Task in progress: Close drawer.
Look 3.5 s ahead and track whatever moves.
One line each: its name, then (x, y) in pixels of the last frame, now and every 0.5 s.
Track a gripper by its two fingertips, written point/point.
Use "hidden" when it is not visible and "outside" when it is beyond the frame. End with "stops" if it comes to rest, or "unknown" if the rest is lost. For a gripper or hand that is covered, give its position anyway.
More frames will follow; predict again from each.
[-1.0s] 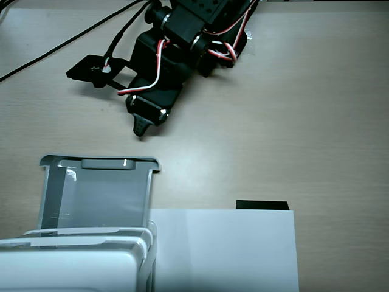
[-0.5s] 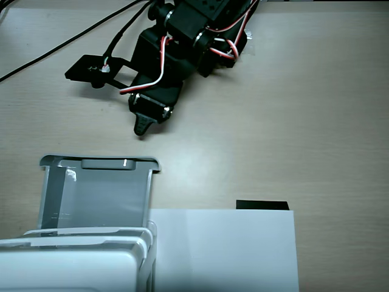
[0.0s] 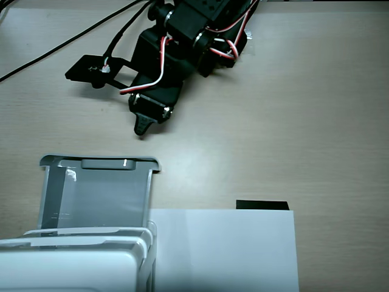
gray plastic drawer: (97, 198) (97, 198) (97, 198) (95, 208) (88, 260) (88, 266) stops
gripper: (137, 137)/(137, 138) (138, 133)/(138, 134) (133, 138)/(133, 139) (123, 165)/(123, 166) (113, 212)/(113, 213) (119, 224)/(119, 225) (128, 180)/(127, 180) (134, 149)/(134, 150)

